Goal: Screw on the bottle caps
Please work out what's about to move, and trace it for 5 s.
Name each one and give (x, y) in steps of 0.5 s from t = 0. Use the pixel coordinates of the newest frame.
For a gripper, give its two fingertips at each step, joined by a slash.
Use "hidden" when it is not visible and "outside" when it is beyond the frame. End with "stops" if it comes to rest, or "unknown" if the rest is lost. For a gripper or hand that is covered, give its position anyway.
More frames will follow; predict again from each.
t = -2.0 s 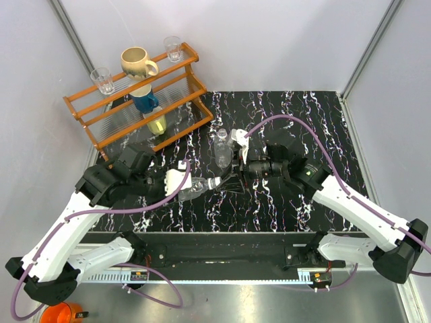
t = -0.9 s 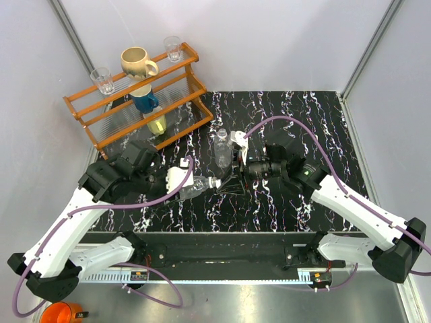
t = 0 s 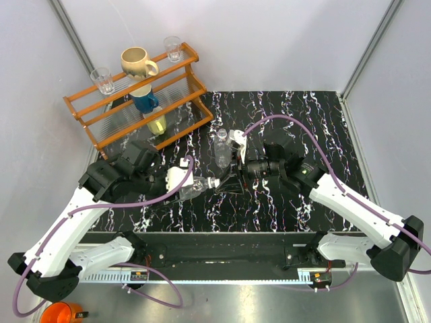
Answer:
white bottle cap: (217, 182) (217, 190) (219, 190) (219, 189) (218, 188) (218, 188) stops

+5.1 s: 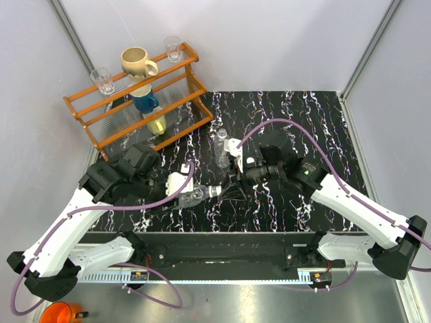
clear plastic bottle: (186, 198) (186, 197) (186, 197) (185, 198) (183, 197) (178, 198) (175, 198) (177, 191) stops
white bottle cap: (219, 191) (219, 190) (218, 190) (216, 190) (212, 188) (208, 189) (206, 190) (206, 185) stops
left gripper: (178, 207)/(174, 192) (179, 206)/(175, 191) (179, 206)/(175, 191) (179, 206)/(175, 191) (178, 205)/(174, 191) (172, 206)/(168, 192) (169, 207)/(165, 191) (172, 200)/(169, 184) (173, 198)/(170, 182) stops
right gripper: (219, 198)/(220, 189) (219, 198)/(219, 188) (218, 197)/(219, 188) (216, 196)/(216, 188) (212, 195)/(213, 186) (208, 195)/(209, 187) (206, 196)/(206, 188) (207, 190)/(207, 183) (206, 188)/(206, 181) stops

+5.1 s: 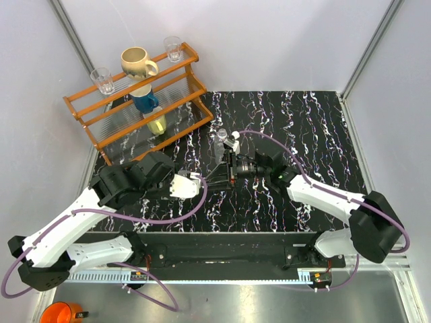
clear plastic bottle: (178, 188) (178, 184) (183, 186) (188, 185) (186, 194) (190, 196) (193, 199) (191, 201) (186, 194) stops
white bottle cap: (207, 182) (208, 179) (219, 182) (227, 175) (234, 179) (236, 182) (237, 183) (242, 191) (244, 204) (239, 201) (240, 203)
left gripper: (175, 196)/(172, 181) (174, 194)/(172, 178) (180, 195)/(177, 179) (186, 194)/(182, 178) (184, 202)/(182, 186) (189, 204)/(185, 189) (193, 207)/(188, 191) (195, 206)/(187, 192) (190, 199)/(183, 185) stops
right gripper: (207, 186)/(206, 179) (208, 182)/(207, 176) (217, 184)/(212, 174) (226, 175)/(221, 167) (233, 180)/(228, 171) (235, 182)/(230, 174) (236, 183)/(231, 176) (242, 191)/(236, 184) (247, 202)/(240, 200) (243, 198)/(234, 198) (246, 197)/(234, 198)

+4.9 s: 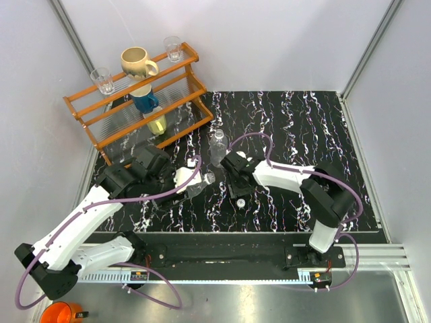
clear plastic bottle: (183, 192) (184, 192) (184, 192) (184, 192) (185, 195) (187, 204) stops
white bottle cap: (240, 203) (240, 203) hidden hidden hidden (233, 179) (223, 193) (222, 196) (221, 195) (220, 193) (217, 194)
left gripper: (187, 198)/(181, 184) (188, 198)/(181, 184) (188, 198)/(181, 184) (189, 198)/(181, 184) (188, 201)/(181, 187) (187, 210)/(182, 196) (187, 213)/(181, 199) stops
right gripper: (246, 196)/(234, 198) (244, 203)/(237, 198) (242, 206)/(237, 199) (240, 208)/(235, 200) (238, 203)/(235, 195) (233, 188)/(234, 179) (223, 198)/(224, 190) (222, 201)/(223, 193) (222, 199)/(222, 192) (222, 198)/(221, 191) (218, 198)/(218, 191)

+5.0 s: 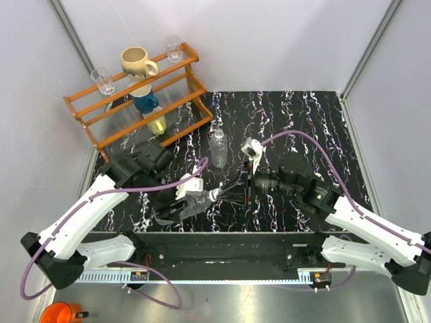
clear plastic bottle: (185, 206) (183, 206) (186, 201) (183, 203) (181, 204) (181, 203) (178, 203) (176, 202) (174, 201) (170, 197) (168, 194)
white bottle cap: (217, 194) (216, 192) (218, 185) (213, 186) (210, 191) (213, 189) (210, 189) (207, 188) (205, 188) (204, 183) (202, 180)
left gripper: (185, 212)/(178, 199) (184, 212)/(176, 199) (185, 207)/(178, 195) (184, 208)/(176, 195) (183, 210)/(176, 197) (186, 207)/(178, 195) (184, 207)/(177, 194) (182, 207)/(176, 193) (182, 205)/(176, 191) (180, 201)/(174, 187) (179, 197)/(173, 183)
right gripper: (218, 199)/(218, 191) (217, 197)/(217, 190) (219, 189)/(219, 183) (216, 190)/(215, 184) (213, 195)/(212, 189) (215, 193)/(215, 187) (212, 192)/(212, 186) (209, 192)/(209, 186) (207, 191)/(207, 185) (204, 186)/(204, 180) (202, 182)/(202, 176)

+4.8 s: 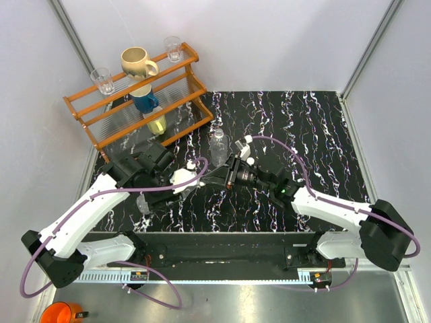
clear plastic bottle: (168, 194) (170, 192) (175, 190) (182, 191) (184, 197) (189, 197) (191, 195) (190, 195) (189, 194) (190, 195) (193, 196)
white bottle cap: (201, 181) (202, 177) (204, 174) (214, 179) (218, 173) (217, 171) (219, 174) (224, 184) (227, 185) stops
left gripper: (178, 198)/(172, 184) (180, 195)/(174, 181) (184, 192)/(178, 178) (188, 195)/(182, 182) (190, 203)/(185, 188) (195, 203)/(191, 188) (197, 202)/(193, 187) (196, 201)/(192, 186) (196, 201)/(192, 186) (198, 202)/(194, 187) (201, 203)/(197, 187)
right gripper: (202, 183)/(202, 178) (203, 179)/(203, 174) (205, 176)/(205, 171) (215, 182)/(215, 176) (219, 175)/(219, 170) (218, 173)/(218, 168) (220, 177)/(220, 171) (224, 187)/(224, 180) (227, 187)/(225, 182) stops

